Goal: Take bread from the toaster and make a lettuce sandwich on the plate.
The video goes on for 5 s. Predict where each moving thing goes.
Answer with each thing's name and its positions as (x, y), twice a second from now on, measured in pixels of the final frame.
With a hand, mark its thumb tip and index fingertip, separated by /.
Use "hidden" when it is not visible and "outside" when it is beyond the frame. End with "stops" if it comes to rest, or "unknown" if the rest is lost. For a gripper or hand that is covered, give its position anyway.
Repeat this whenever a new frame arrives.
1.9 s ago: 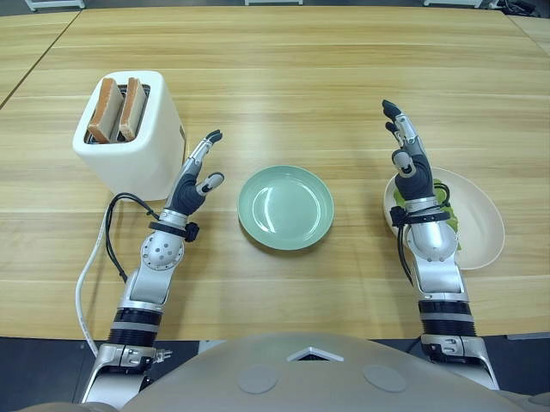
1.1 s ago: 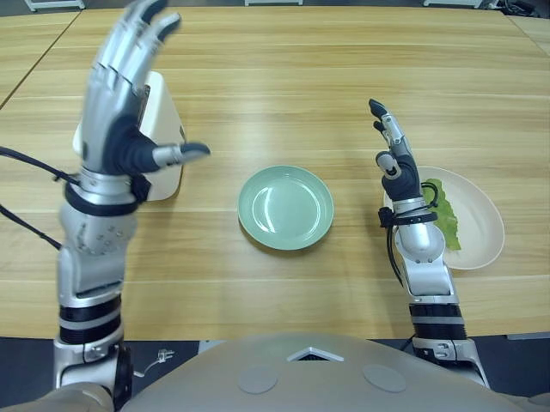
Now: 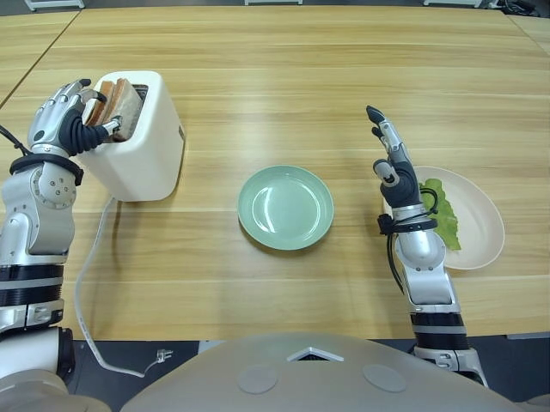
bread slice: (131, 116) (125, 118) (114, 83) (173, 111) (252, 166) (283, 200) (281, 209) stops
green lettuce leaf: (429, 210) (429, 210) (429, 210) (429, 210) (429, 210) (429, 210) (429, 210) (445, 214) (455, 216) stops
beige plate: (444, 218) (444, 218) (444, 218) (444, 218) (444, 218) (444, 218) (444, 218) (461, 219) (466, 219) stops
left robot hand: (119, 121)/(105, 100) (113, 125)/(106, 110) (95, 75)/(90, 61) (152, 94)/(151, 81) (232, 147)/(234, 136) (259, 171)/(261, 161) (244, 157)/(243, 141) (202, 122)/(216, 105) (192, 111)/(211, 94) (187, 112)/(208, 94) (181, 114)/(203, 96)
right robot hand: (376, 165)/(368, 111) (373, 167)/(363, 112) (370, 166)/(361, 112) (379, 158)/(371, 101) (397, 142)/(393, 80) (410, 153)/(415, 95) (408, 213)/(426, 175) (425, 232)/(436, 203) (429, 225)/(442, 186) (450, 224)/(457, 194) (477, 224)/(475, 210)

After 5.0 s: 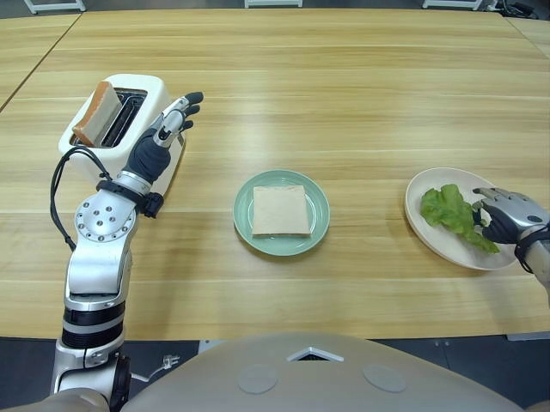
bread slice: (105, 121) (105, 121) (105, 121) (105, 121) (104, 120) (103, 119) (103, 119) (103, 119) (103, 119) (98, 114) (118, 82)
green lettuce leaf: (456, 216) (457, 216) (465, 224) (419, 200) (305, 184) (273, 204) (274, 211) stops
left robot hand: (181, 114)/(203, 96) (181, 114)/(202, 96) (181, 114)/(202, 96) (188, 110)/(210, 92) (206, 97)/(224, 80) (214, 92)/(229, 73) (180, 84)/(188, 43) (130, 120)/(101, 79) (111, 127)/(70, 91) (92, 120)/(77, 106) (107, 57)/(96, 31)
right robot hand: (477, 224)/(475, 210) (449, 223)/(460, 197) (455, 228)/(461, 207) (416, 200)/(414, 189) (305, 181)/(301, 172) (276, 205)/(269, 195) (287, 224)/(283, 179) (346, 193)/(357, 127) (352, 193)/(363, 128) (350, 197)/(361, 136) (352, 188)/(366, 129)

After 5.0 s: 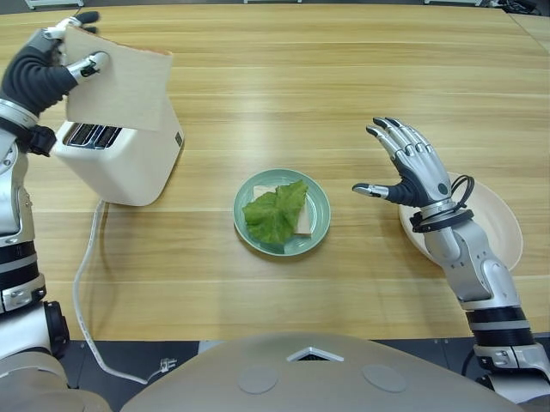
bread slice: (281, 210) (281, 210) (281, 210) (281, 210) (282, 211) (285, 213) (293, 208) (297, 204) (291, 191) (285, 174) (284, 169)
bread slice: (118, 82) (225, 156) (258, 179) (275, 194) (271, 198) (273, 203) (282, 195) (287, 189) (282, 176) (276, 161) (274, 155)
green lettuce leaf: (275, 212) (275, 212) (275, 213) (275, 213) (276, 214) (278, 216) (287, 209) (292, 203) (286, 190) (279, 173) (278, 169)
green plate: (282, 213) (282, 213) (282, 213) (282, 213) (283, 214) (287, 216) (294, 212) (298, 208) (293, 195) (287, 179) (285, 174)
left robot hand: (107, 57)/(96, 31) (211, 130)/(211, 125) (250, 156)/(246, 149) (268, 174)/(262, 162) (257, 173)/(252, 156) (247, 163)/(245, 149) (242, 159)/(243, 151) (262, 231)/(267, 227) (276, 257)/(281, 253) (268, 227)/(279, 214) (230, 198)/(246, 151)
right robot hand: (352, 188)/(366, 129) (345, 183)/(357, 127) (338, 187)/(348, 132) (314, 220)/(310, 156) (282, 267)/(261, 196) (280, 274)/(261, 215) (297, 234)/(286, 207) (325, 246)/(319, 238) (318, 260)/(313, 253) (301, 236)/(295, 217) (358, 200)/(345, 126)

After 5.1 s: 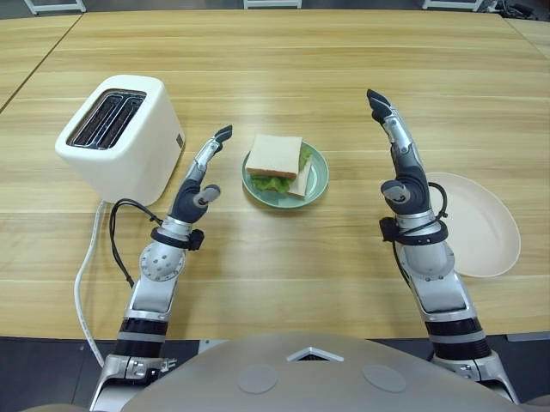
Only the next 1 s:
left robot hand: (217, 190)/(231, 131) (192, 174)/(190, 118) (198, 178)/(198, 123)
right robot hand: (385, 190)/(370, 98) (394, 179)/(387, 105) (397, 177)/(387, 103)

